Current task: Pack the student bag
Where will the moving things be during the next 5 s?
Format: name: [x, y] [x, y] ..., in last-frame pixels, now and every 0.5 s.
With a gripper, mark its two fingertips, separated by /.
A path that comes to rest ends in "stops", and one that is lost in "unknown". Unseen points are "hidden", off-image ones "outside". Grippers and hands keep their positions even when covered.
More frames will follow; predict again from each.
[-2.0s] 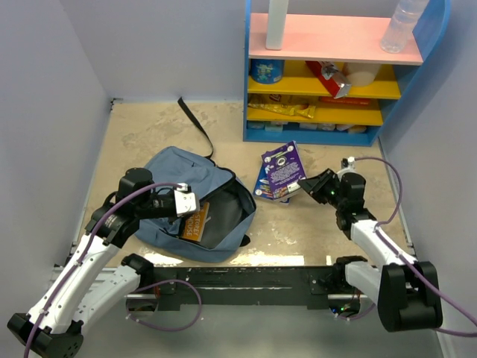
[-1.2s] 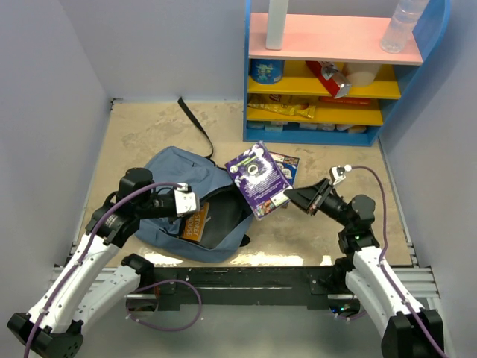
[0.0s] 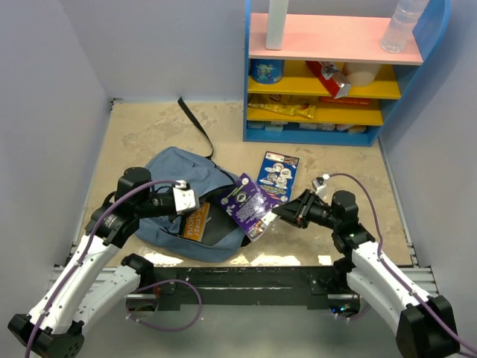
purple book: [248, 207] [233, 203] [211, 208] [192, 209] [187, 210] [187, 210] [187, 210] [187, 210] [187, 210] [186, 212] [184, 214]
blue book: [277, 177] [277, 177] [276, 177] [276, 177] [276, 177] [276, 177] [276, 177] [275, 177] [270, 175] [260, 171] [253, 171]
robot's right gripper: [272, 211]/[273, 213] [253, 204]/[254, 206] [234, 216]/[235, 217] [213, 199]/[215, 200] [202, 204]/[218, 205] [273, 172]/[290, 181] [283, 177]/[298, 186] [280, 171]/[293, 179] [276, 171]/[288, 179] [264, 161]/[274, 167] [255, 163]/[264, 167]

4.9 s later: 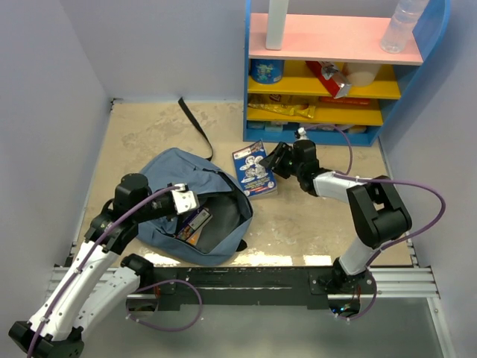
blue book: [254, 170] [249, 173] [262, 165] [265, 181] [247, 197] [224, 209] [201, 219] [195, 212] [192, 208] stops
robot's left gripper: [197, 196]/[197, 197] [197, 198]/[197, 198] [197, 197]/[197, 197] [192, 183]/[193, 183] [192, 182]/[193, 182] [196, 188]/[196, 188] [199, 196]/[199, 196] [200, 199]/[200, 199] stops
robot's right gripper: [259, 163]/[267, 168] [255, 169]/[256, 169] [276, 154]/[277, 154] [275, 175]/[275, 175] [253, 206]/[253, 206] [230, 203]/[230, 203] [202, 198]/[202, 198] [191, 186]/[195, 186] [214, 185]/[222, 184] [230, 214]/[230, 214] [215, 220]/[215, 220]

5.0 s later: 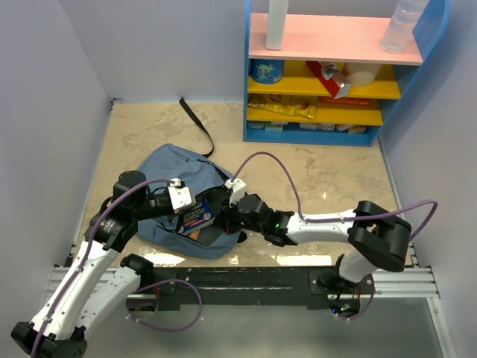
robot's left gripper: [201, 200]/[201, 201] [202, 200]/[202, 201] [202, 189]/[206, 207] [177, 150]/[195, 180] [146, 159]/[173, 175] [145, 146]/[175, 158] [133, 145]/[163, 154] [126, 143]/[156, 151] [127, 145]/[157, 154] [129, 148]/[158, 157] [143, 160]/[168, 177]
robot's right gripper: [214, 220]/[214, 220] [212, 211]/[214, 209] [220, 209]/[241, 195] [193, 202]/[211, 186] [176, 244]/[191, 223] [193, 248]/[208, 228] [157, 241]/[171, 223] [165, 235]/[176, 223] [168, 236]/[175, 229] [168, 237]/[168, 237] [186, 224]/[186, 224]

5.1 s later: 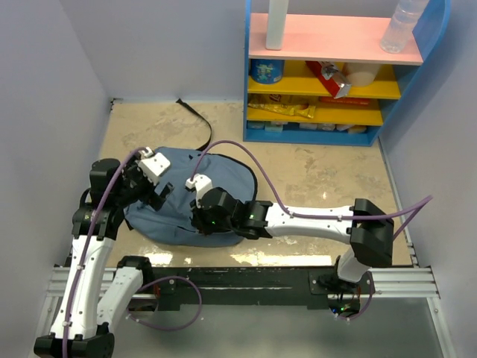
robot's left gripper: [149, 168]/[171, 188] [171, 202]/[178, 231] [193, 205]/[192, 234] [199, 207]/[199, 226] [200, 220]/[199, 226] [198, 221]/[198, 221] [199, 218]/[199, 218] [198, 219]/[198, 219] [192, 217]/[190, 225] [217, 196]/[215, 224] [223, 209]/[222, 231]
robot's right gripper: [193, 222]/[193, 222] [203, 209]/[203, 209] [202, 211]/[202, 211] [202, 212]/[202, 212] [204, 210]/[204, 210] [210, 206]/[210, 206] [235, 197]/[235, 197] [251, 188]/[251, 188] [255, 182]/[255, 182] [262, 180]/[262, 180] [245, 192]/[253, 192]

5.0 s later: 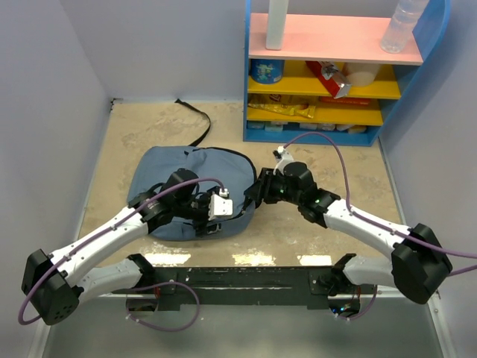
blue backpack: [192, 193] [191, 193] [191, 193] [192, 195] [199, 198] [201, 199] [201, 199] [203, 203] [206, 209] stops
robot's left gripper: [222, 208]/[222, 230] [220, 205]/[221, 224] [224, 210]/[225, 228] [227, 222]/[227, 223] [234, 232]/[233, 234] [232, 234]/[231, 235] [231, 234]/[230, 235] [232, 238]/[231, 239] [222, 253]/[221, 254] stops
robot's right gripper: [244, 193]/[252, 193] [235, 202]/[236, 202] [238, 198]/[238, 198] [241, 198]/[241, 198] [253, 188]/[253, 188] [255, 185]/[255, 185] [256, 183]/[256, 183] [262, 186]/[262, 186] [270, 163]/[273, 162] [267, 179]/[277, 176] [249, 208]/[261, 204]

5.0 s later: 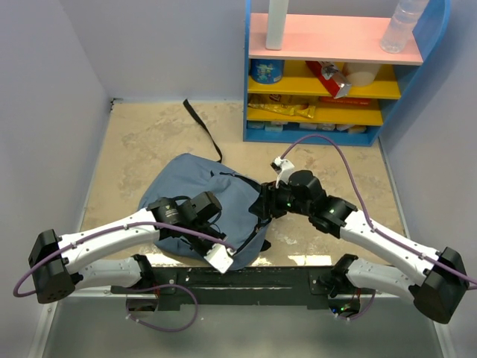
robot's left gripper: [221, 253]/[220, 254] [221, 253]/[220, 254] [221, 253]/[220, 254] [224, 244]/[222, 248] [243, 210]/[239, 236] [247, 205]/[245, 232] [246, 206]/[245, 232] [245, 208]/[244, 233] [244, 213]/[243, 235] [244, 228]/[242, 249] [245, 235]/[244, 248]
robot's right gripper: [249, 209]/[261, 205] [250, 218]/[261, 215] [251, 218]/[251, 218] [248, 214]/[248, 214] [248, 212]/[248, 212] [248, 212]/[248, 212] [248, 212]/[248, 212] [249, 212]/[249, 212] [251, 211]/[251, 211] stops

